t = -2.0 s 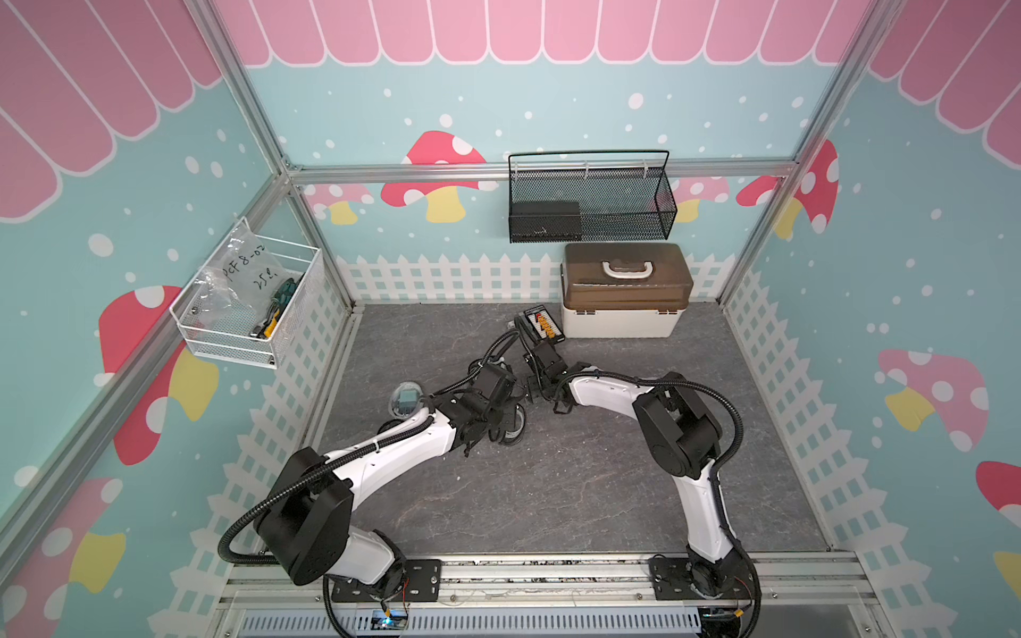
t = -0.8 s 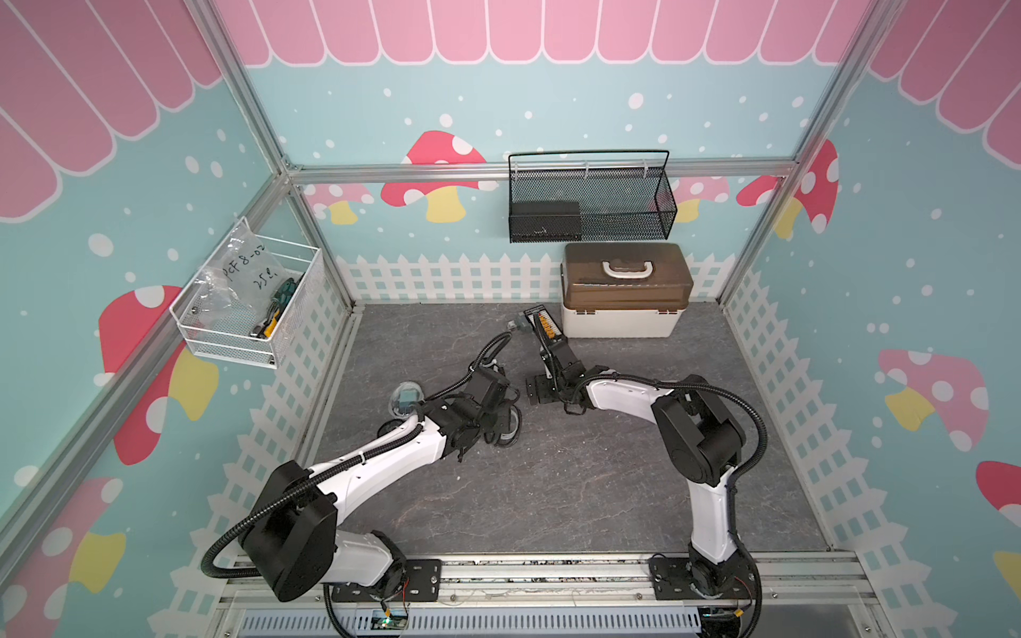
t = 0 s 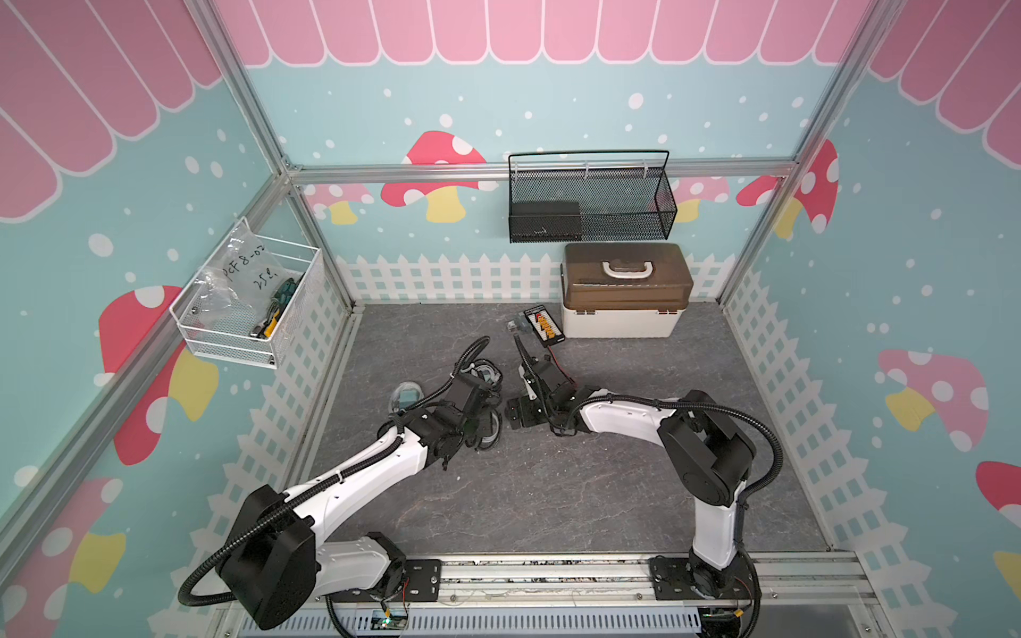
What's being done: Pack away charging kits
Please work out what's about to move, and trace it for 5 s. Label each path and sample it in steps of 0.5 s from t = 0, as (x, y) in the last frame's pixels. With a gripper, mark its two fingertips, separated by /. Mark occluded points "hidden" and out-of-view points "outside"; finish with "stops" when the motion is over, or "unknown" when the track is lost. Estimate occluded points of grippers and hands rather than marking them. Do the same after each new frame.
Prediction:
black oval zip case with clear lid: (485, 427) (480, 429) (488, 431) (534, 415) (538, 415) stops
mint green charger: hidden hidden hidden (546, 399) hidden hidden hidden hidden (538, 419) (541, 415) (544, 411)
robot's left gripper: (478, 412)/(478, 412) (472, 415)/(472, 415) (479, 418)/(479, 417) (526, 400)/(526, 400) (543, 395)/(543, 395) (542, 404)/(542, 404) (538, 400)/(549, 397) (516, 399)/(536, 393) (493, 418)/(513, 410) (507, 419)/(529, 411) (511, 407)/(531, 396)
robot's right gripper: (507, 413)/(538, 405) (512, 401)/(541, 388) (531, 407)/(542, 403) (542, 408)/(554, 405) (546, 422)/(558, 419) (542, 418)/(558, 415) (549, 405)/(575, 402) (547, 407)/(575, 405) (548, 414)/(560, 413) (557, 418)/(559, 418) (549, 418)/(550, 417)

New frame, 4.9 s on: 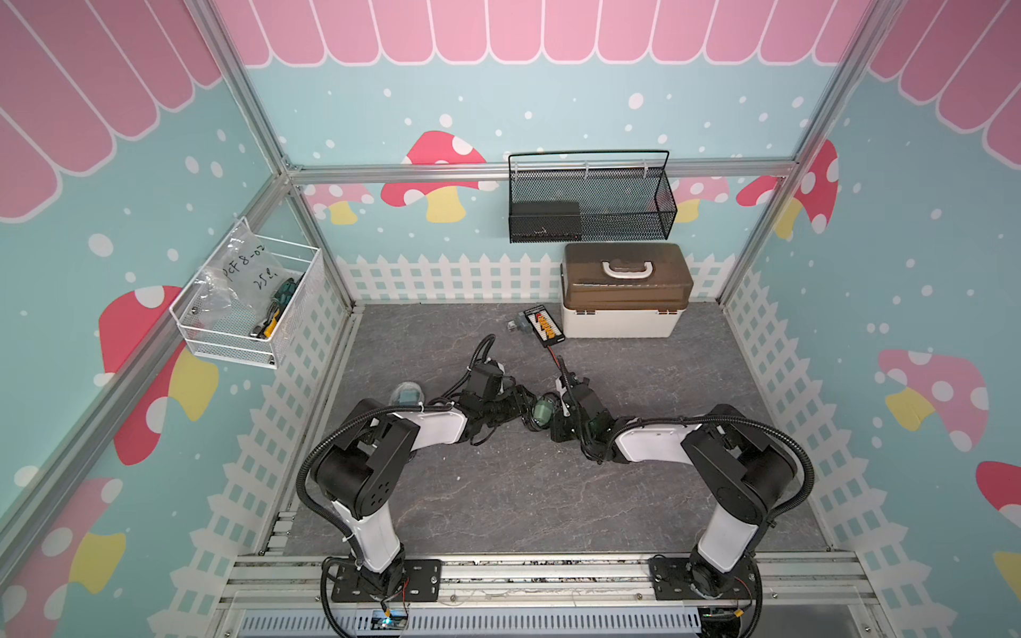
robot's left gripper: (516, 408)/(536, 398) (510, 390)/(532, 380) (524, 400)/(545, 394) (533, 415)/(552, 410) (519, 426)/(548, 416) (519, 412)/(542, 399) (530, 413)/(550, 399) (538, 421)/(552, 405) (542, 417)/(550, 407) (543, 416)/(548, 409) (530, 387)/(537, 382)
robot's right gripper: (552, 418)/(553, 418) (550, 412)/(550, 412) (551, 399)/(552, 399) (552, 399)/(558, 398) (550, 404)/(559, 404) (548, 403)/(553, 402) (548, 403)/(550, 403) (549, 408)/(550, 408) (553, 413)/(554, 414) (553, 412)/(557, 413) (561, 386)/(577, 385)

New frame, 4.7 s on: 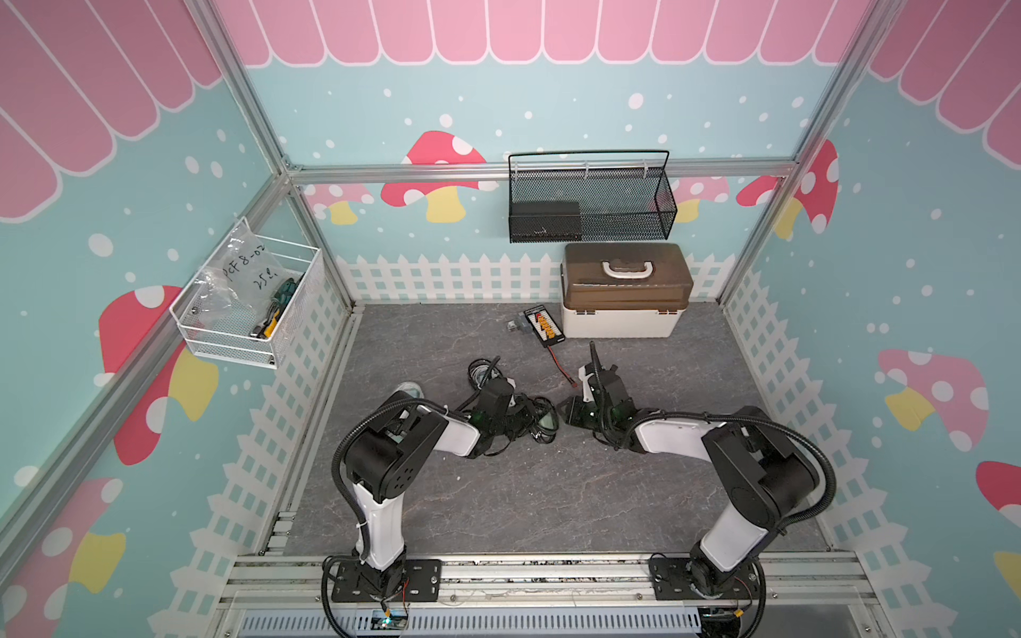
black oval zip case with clear lid: (542, 419) (533, 387) (524, 354) (518, 340) (514, 339) (509, 338) (504, 339) (495, 340) (484, 343) (491, 346) (514, 341)
mint green charger: (546, 421) (537, 391) (528, 360) (522, 347) (518, 345) (513, 345) (507, 345) (499, 347) (490, 350) (496, 353) (517, 351)
robot's left gripper: (542, 416)/(548, 410) (520, 338)/(527, 335) (514, 323)/(524, 329) (518, 327)/(528, 333) (510, 325)/(520, 331) (503, 324)/(513, 328) (499, 326)/(509, 329) (491, 329)/(501, 331) (472, 329)/(479, 331) (490, 337)/(496, 342) (514, 331)/(519, 339)
robot's right gripper: (557, 407)/(565, 409) (547, 389)/(568, 378) (515, 406)/(533, 385) (506, 377)/(521, 366) (505, 374)/(513, 368) (498, 375)/(506, 369) (500, 369)/(501, 368) (507, 372)/(508, 371) (527, 362)/(528, 361) (533, 359)/(560, 333) (509, 368)/(520, 345)

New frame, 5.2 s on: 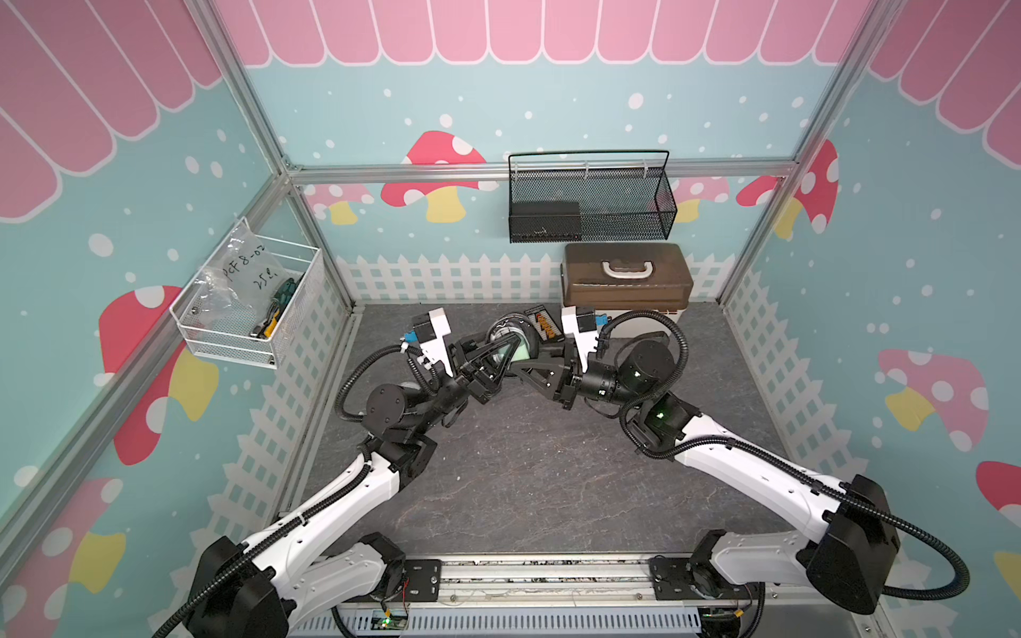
black oval zip case with clear lid: (512, 343) (507, 341) (507, 335) (513, 338) (518, 341) (513, 336) (506, 330) (500, 327) (496, 332) (487, 342) (473, 334)
mint green charger: (514, 351) (507, 351) (506, 343) (513, 347) (520, 351) (516, 345) (511, 339) (505, 337) (500, 342) (492, 350) (481, 342)
robot's left gripper: (514, 330)/(518, 338) (513, 325)/(520, 338) (517, 318)/(527, 330) (524, 327)/(532, 338) (521, 329)/(527, 335) (516, 324)/(523, 328) (510, 317)/(517, 321) (502, 315)/(509, 318) (497, 320)/(504, 323) (486, 330)/(492, 333) (477, 321)/(482, 325)
robot's right gripper: (511, 364)/(514, 356) (511, 362)/(512, 358) (512, 354)/(513, 349) (516, 361)/(519, 350) (521, 374)/(538, 351) (506, 375)/(516, 363) (501, 368)/(506, 363) (496, 363)/(497, 362) (500, 364)/(501, 363) (503, 364)/(503, 363) (495, 352)/(496, 351)

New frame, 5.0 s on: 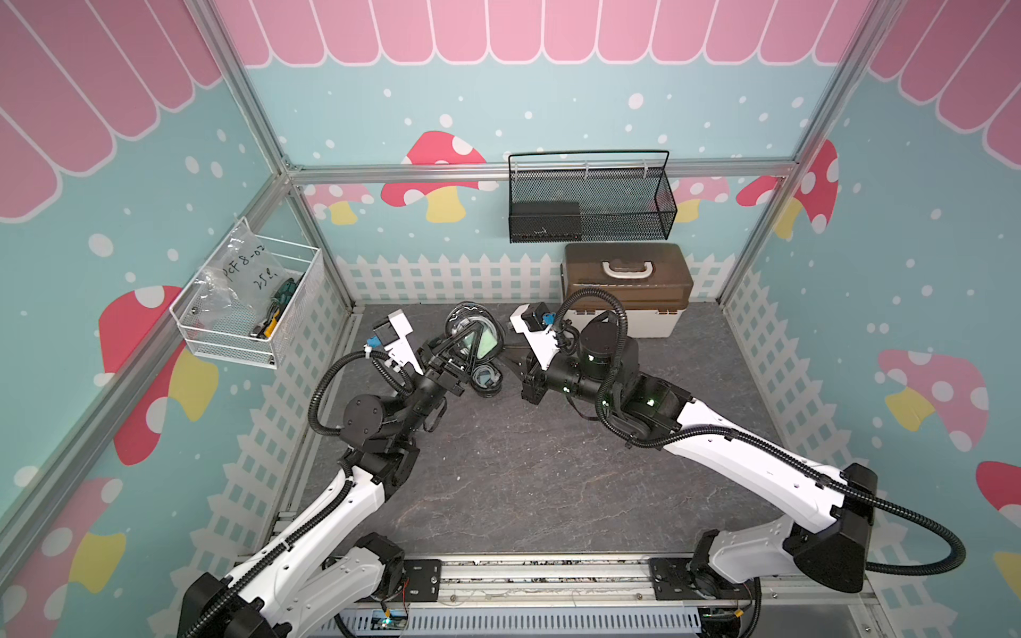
black oval zip case with clear lid: (472, 333) (463, 305) (463, 303) (464, 301) (468, 302) (484, 310) (489, 313) (491, 313) (493, 313) (496, 321) (496, 324)
mint green charger: (480, 341) (471, 313) (469, 314) (468, 315) (470, 318) (481, 328) (485, 328) (487, 325) (488, 323) (496, 333) (498, 338)
robot's left gripper: (476, 320)/(481, 325) (472, 317)/(483, 328) (484, 304)/(490, 312) (486, 299)/(488, 303) (476, 300)/(479, 303) (492, 313)/(496, 318) (497, 314)/(501, 321) (498, 314)/(502, 322) (498, 304)/(509, 325) (501, 304)/(511, 326) (516, 317)/(521, 329)
robot's right gripper: (495, 351)/(496, 350) (485, 339)/(486, 338) (477, 350)/(477, 349) (483, 343)/(484, 341) (491, 347)/(494, 343) (517, 329)/(538, 299) (507, 313)/(513, 295) (503, 310)/(505, 296) (506, 303)/(507, 303) stops

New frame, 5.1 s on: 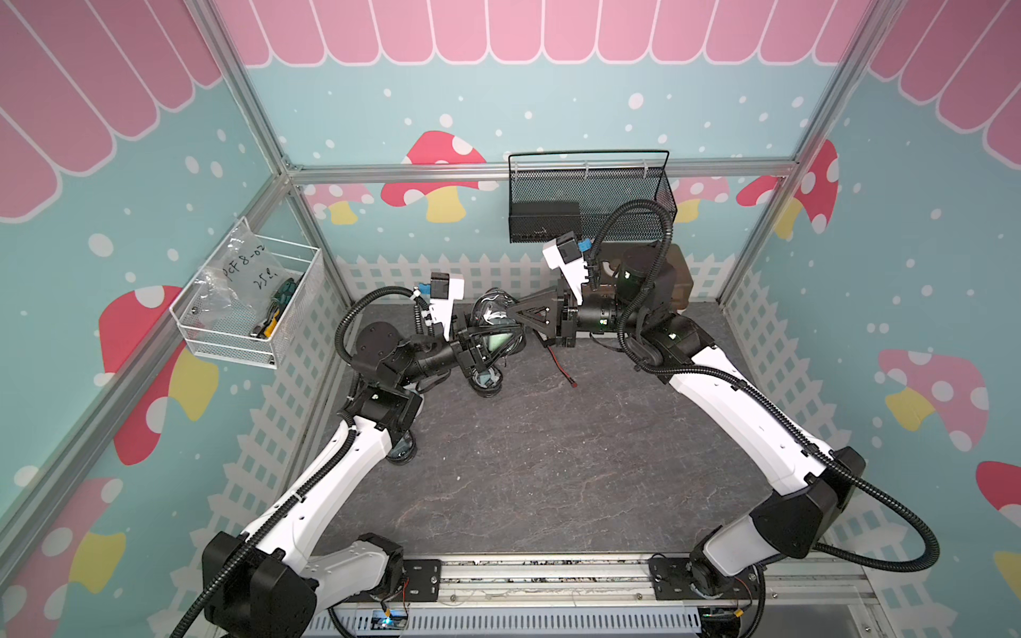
black oval zip case with clear lid: (496, 324) (493, 329) (482, 311) (480, 312) (475, 309) (473, 307) (469, 312) (463, 322) (464, 335) (474, 338) (479, 332)
mint green charger: (498, 338) (496, 341) (487, 322) (487, 324) (481, 320) (479, 318) (475, 322) (469, 332) (473, 343) (488, 341) (495, 335)
robot's left gripper: (517, 319)/(521, 331) (512, 325)/(517, 331) (493, 306)/(502, 309) (492, 308)/(501, 310) (485, 301)/(495, 303) (484, 298)/(495, 300) (481, 304)/(491, 306) (474, 312)/(484, 314) (472, 320)/(481, 324) (481, 320)/(492, 328) (490, 311)/(497, 315)
robot's right gripper: (507, 311)/(507, 310) (511, 317)/(523, 298) (491, 365)/(509, 340) (486, 345)/(496, 335) (481, 350)/(492, 338) (475, 345)/(480, 339) (481, 343)/(481, 342) (483, 345)/(484, 344) (482, 349)/(483, 348) (493, 330)/(493, 329) (497, 325)/(498, 325)

